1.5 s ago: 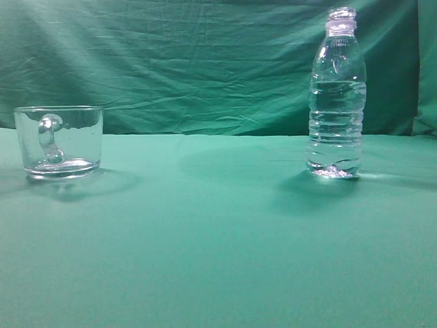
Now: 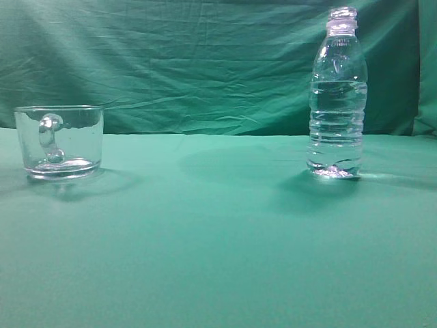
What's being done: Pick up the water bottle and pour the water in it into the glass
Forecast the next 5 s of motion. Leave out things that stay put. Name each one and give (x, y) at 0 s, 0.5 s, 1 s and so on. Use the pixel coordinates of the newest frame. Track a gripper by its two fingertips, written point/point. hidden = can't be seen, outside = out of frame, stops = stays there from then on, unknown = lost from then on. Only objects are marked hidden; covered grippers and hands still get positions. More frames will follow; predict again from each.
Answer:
clear plastic water bottle: (337, 99) (337, 99) (337, 99) (337, 99) (337, 99) (337, 99) (337, 99) (334, 99) (330, 99) (328, 99) (324, 100)
robot's right gripper: outside outside outside (406, 33)/(428, 33) (341, 74)/(398, 73) (306, 101)/(359, 99) (290, 106)/(340, 106) (294, 103)/(335, 104) (300, 104)/(330, 104) (301, 105)/(328, 105) (295, 106)/(318, 105)

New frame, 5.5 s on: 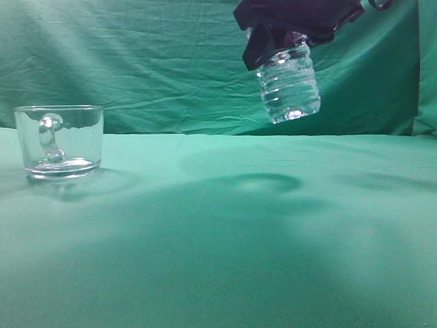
clear plastic water bottle: (279, 50) (218, 38) (167, 60) (128, 77) (124, 79) (123, 83) (127, 86) (131, 87) (132, 87) (158, 62) (196, 28)
robot's right gripper: (253, 58)/(272, 55) (198, 51)/(212, 43) (131, 86)/(142, 73) (120, 92)/(125, 74) (120, 99)/(120, 80) (122, 105)/(118, 86) (128, 107)/(120, 87) (134, 108)/(125, 89) (134, 108)/(126, 89) (126, 106)/(134, 90) (169, 29)/(189, 25)

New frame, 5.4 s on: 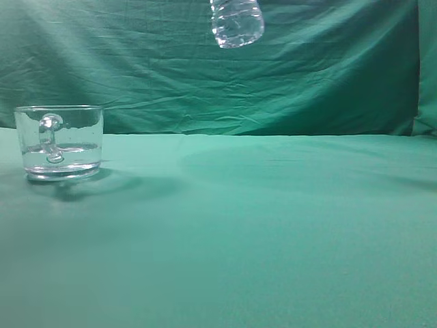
clear plastic water bottle: (227, 0) (338, 0) (392, 45) (362, 77) (344, 98) stops
robot's right gripper: outside outside (357, 53)/(375, 56) (319, 98)/(334, 97) (315, 104)/(330, 105) (309, 102)/(342, 106) (317, 36)/(351, 47) outside outside stops

